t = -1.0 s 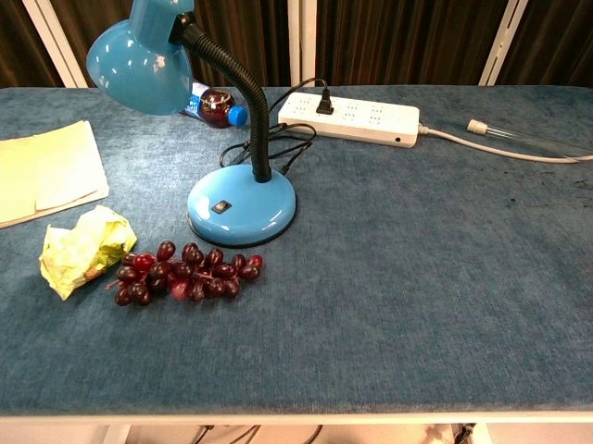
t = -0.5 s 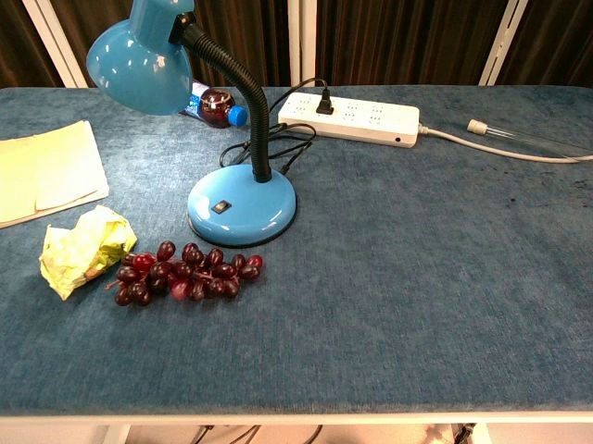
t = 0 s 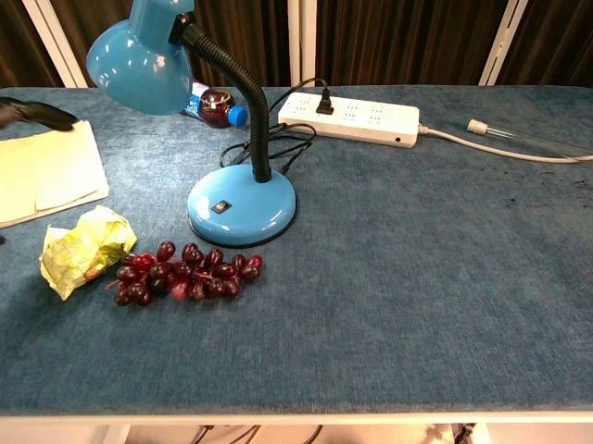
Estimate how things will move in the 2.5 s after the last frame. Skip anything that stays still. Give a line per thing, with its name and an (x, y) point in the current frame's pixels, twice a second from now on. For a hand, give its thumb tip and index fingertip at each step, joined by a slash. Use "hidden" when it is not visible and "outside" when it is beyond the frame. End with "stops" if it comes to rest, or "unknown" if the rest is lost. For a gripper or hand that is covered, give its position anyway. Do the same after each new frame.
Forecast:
five-fingered robot hand: (4, 241)/(73, 128) (134, 236)/(188, 187) (170, 235)/(217, 202) (178, 241)/(226, 208) (180, 241)/(226, 207) (166, 223)/(216, 173)

